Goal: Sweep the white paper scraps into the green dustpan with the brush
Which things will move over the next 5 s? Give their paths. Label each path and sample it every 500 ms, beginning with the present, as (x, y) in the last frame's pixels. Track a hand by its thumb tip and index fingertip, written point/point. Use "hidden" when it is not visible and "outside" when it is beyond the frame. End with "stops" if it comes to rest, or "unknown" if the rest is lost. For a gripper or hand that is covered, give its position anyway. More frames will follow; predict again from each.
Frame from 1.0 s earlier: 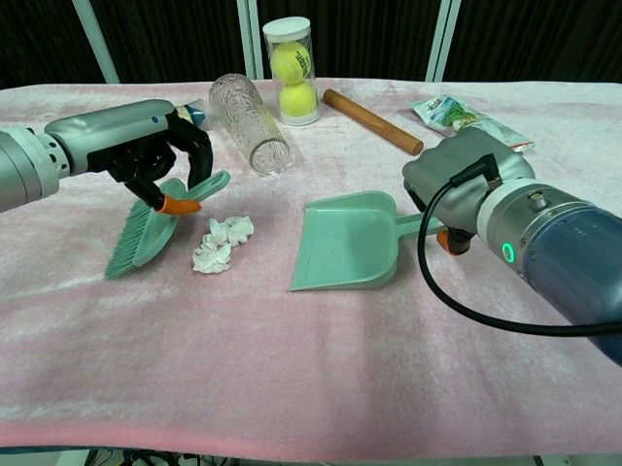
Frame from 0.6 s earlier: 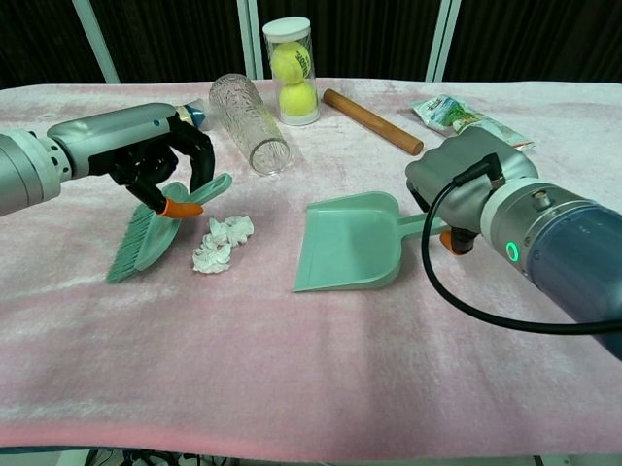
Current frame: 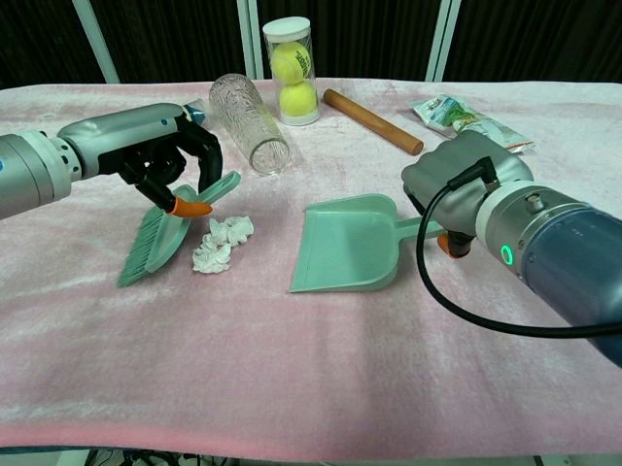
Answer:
green hand brush: (166, 229) (197, 231) (242, 232) (292, 219) (316, 197) (293, 187) (296, 212) (325, 208) (337, 189) (318, 167) (300, 186)
larger white paper scrap: (229, 232) (230, 232) hidden hidden hidden (294, 231) hidden hidden (308, 230) (313, 234) (313, 234)
smaller white paper scrap: (211, 258) (211, 258) hidden hidden (280, 263) (276, 269) (284, 271) (311, 267) (318, 266) stops
left robot hand: (210, 209)/(205, 191) (241, 208)/(236, 191) (289, 210)/(282, 192) (339, 191)/(334, 172) (361, 164)/(351, 147) (335, 153)/(327, 137) (338, 182)/(330, 165) (368, 175)/(359, 159) (377, 150)/(366, 135) (356, 125)/(344, 111) (338, 149)/(328, 134)

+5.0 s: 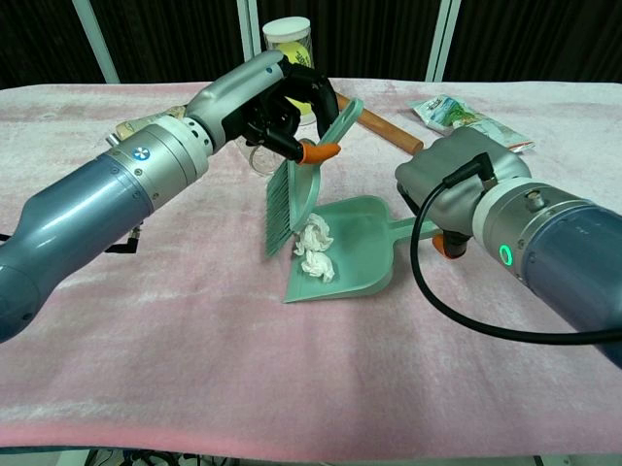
green hand brush: (300, 186) (335, 210) (343, 192) (328, 156) (290, 129) (257, 132) (189, 169) (121, 206) (109, 237) stops
green dustpan: (348, 249) (350, 249) (352, 251) (354, 251) (361, 262) (366, 263) stops
larger white paper scrap: (313, 234) hidden hidden (339, 236) (330, 249) stops
smaller white paper scrap: (318, 266) (330, 269) (343, 273) (345, 273) (349, 282) (354, 286) stops
left robot hand: (338, 149)/(328, 134) (378, 178)/(368, 162) (385, 152)/(374, 138) (366, 116)/(354, 101) (328, 87)/(319, 72) (294, 95)/(287, 79) (238, 160)/(241, 140) (160, 213)/(184, 180) (112, 226)/(155, 170) (98, 210)/(144, 139) outside
right robot hand: (433, 240)/(421, 217) (436, 244)/(424, 220) (437, 246)/(425, 221) (439, 246)/(427, 221) (448, 249)/(432, 226) (466, 257)/(408, 175) (488, 237)/(429, 151) (513, 228)/(456, 140) (546, 219)/(488, 129) (578, 206)/(520, 112) outside

